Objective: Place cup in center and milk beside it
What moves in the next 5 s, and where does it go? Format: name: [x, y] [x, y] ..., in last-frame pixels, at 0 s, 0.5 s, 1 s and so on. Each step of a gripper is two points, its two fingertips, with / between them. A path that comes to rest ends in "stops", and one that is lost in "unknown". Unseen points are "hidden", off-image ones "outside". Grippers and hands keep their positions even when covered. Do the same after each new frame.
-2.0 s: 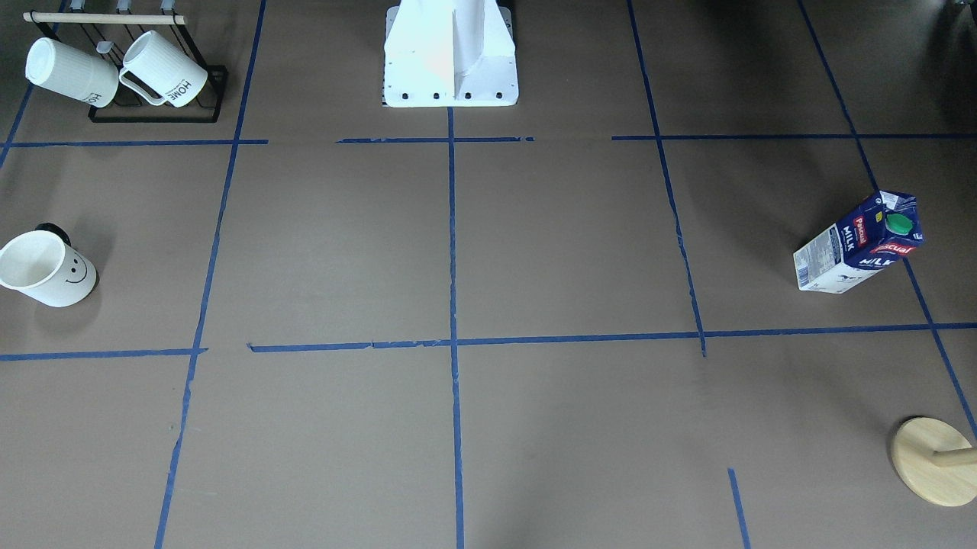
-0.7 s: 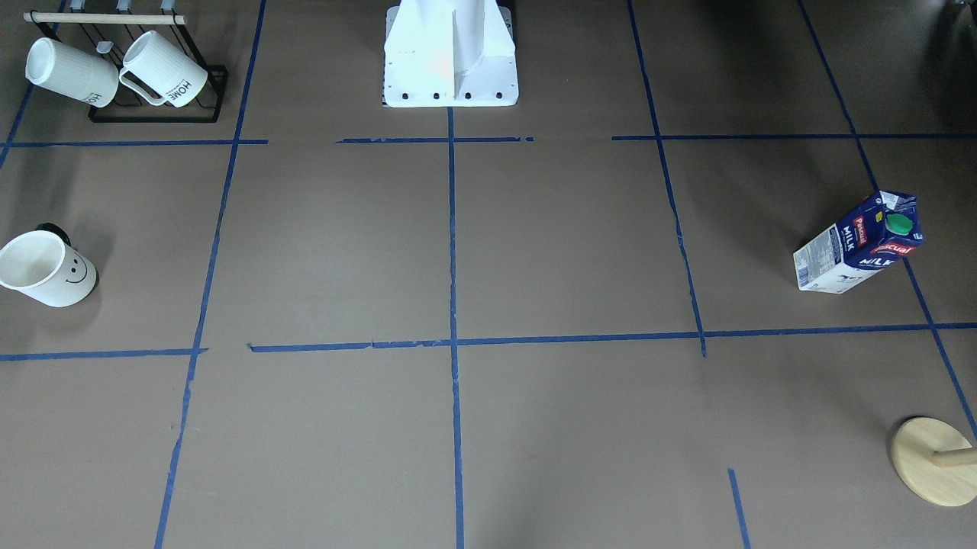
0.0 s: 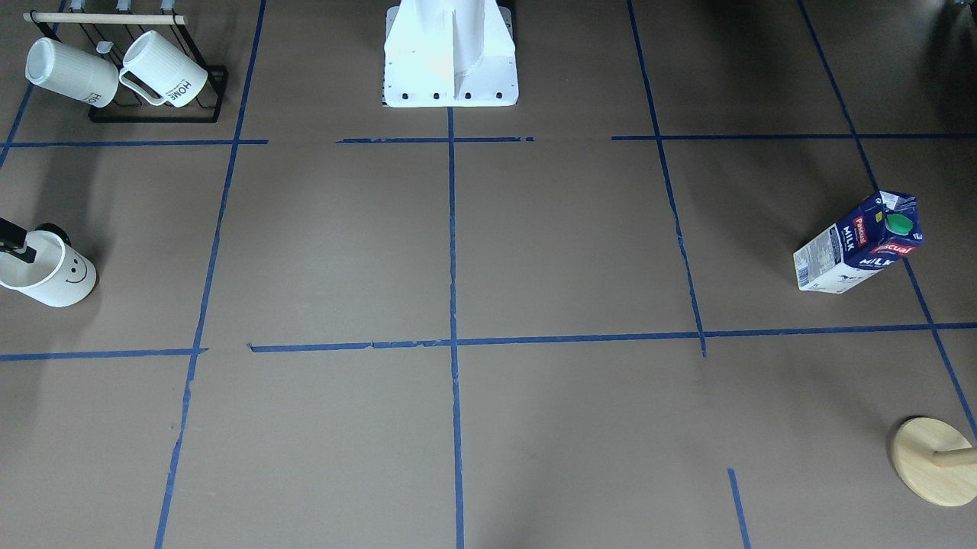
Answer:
white mug with black handle: [47, 267] [74, 263] [142, 262] [298, 267] [440, 272] stops
blue and white milk carton: [858, 244] [858, 244] [858, 244] [858, 244] [858, 244] [858, 244] [858, 244] [858, 244] [858, 244] [858, 244] [802, 256]
robot's left gripper: outside outside outside outside outside outside outside/[968, 209] [956, 228]/[903, 220] [934, 235]/[880, 227] [905, 239]/[857, 232] [872, 245]/[845, 242]
robot's right gripper: [32, 262]/outside [30, 276]/[3, 279] [156, 262]/[152, 263] [394, 250]/[390, 251] [420, 277]/[416, 277] [438, 270]/[417, 271] [366, 263]/[308, 267] [299, 268]/[240, 273] [298, 269]/[240, 273] [303, 267]/[244, 271] [289, 263]/[230, 266]

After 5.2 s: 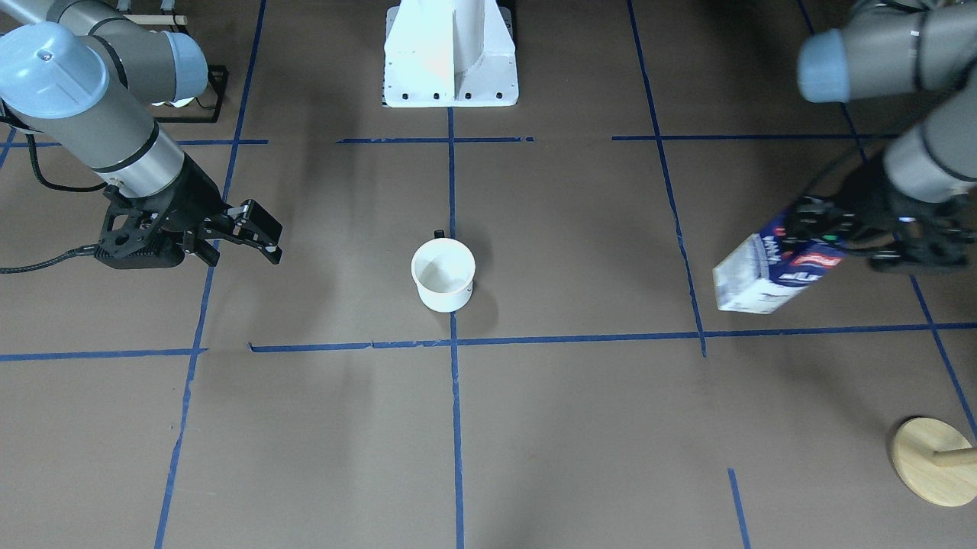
blue and white milk carton: [779, 261] [673, 264] [567, 267] [513, 268] stops
robot's left gripper: [824, 248]/[796, 247] [623, 243]/[593, 242] [550, 267]/[523, 266] [539, 263]/[511, 262] [553, 260]/[496, 257] [601, 254]/[534, 250] [792, 246]/[723, 239] outside/[952, 236] outside outside outside
robot's right gripper: [281, 261]/[223, 264] [275, 261]/[217, 264] [278, 260]/[220, 263] [280, 259]/[222, 262] [283, 259]/[225, 262] [278, 259]/[220, 263] [174, 271]/[113, 277] [8, 261]/outside outside outside outside

